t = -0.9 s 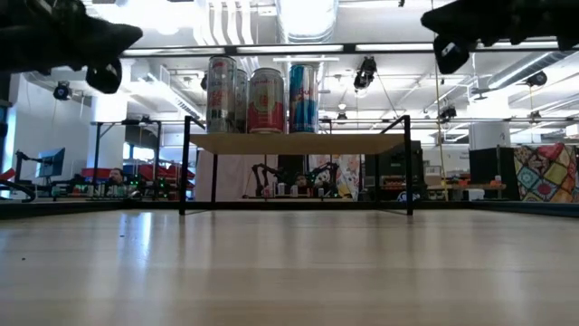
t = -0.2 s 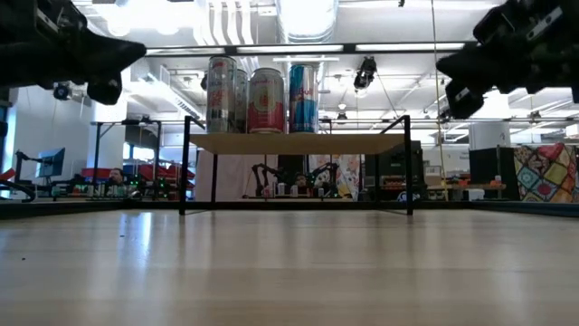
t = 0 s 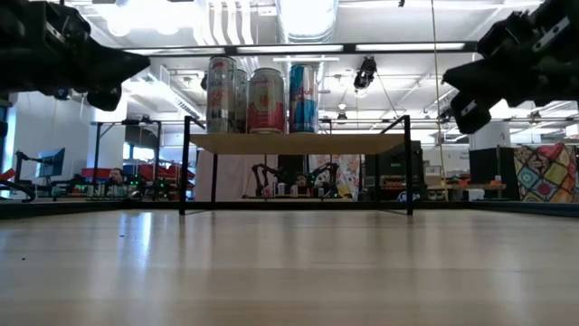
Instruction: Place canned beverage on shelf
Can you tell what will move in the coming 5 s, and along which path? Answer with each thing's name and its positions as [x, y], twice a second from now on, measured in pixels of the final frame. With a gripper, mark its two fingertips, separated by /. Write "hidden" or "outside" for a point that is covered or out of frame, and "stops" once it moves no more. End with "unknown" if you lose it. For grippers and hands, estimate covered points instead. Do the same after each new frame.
robot's left gripper: [147, 61]/[147, 61] [147, 60]/[147, 60] [146, 56]/[146, 56] [148, 77]/[148, 77] [148, 70]/[148, 70] [145, 66]/[145, 66] [146, 66]/[146, 66] [145, 62]/[145, 62] stops
robot's right gripper: [440, 75]/[440, 75] [458, 63]/[458, 63] [482, 62]/[482, 62] [477, 61]/[477, 61] [464, 68]/[464, 68] [467, 56]/[467, 56] stops

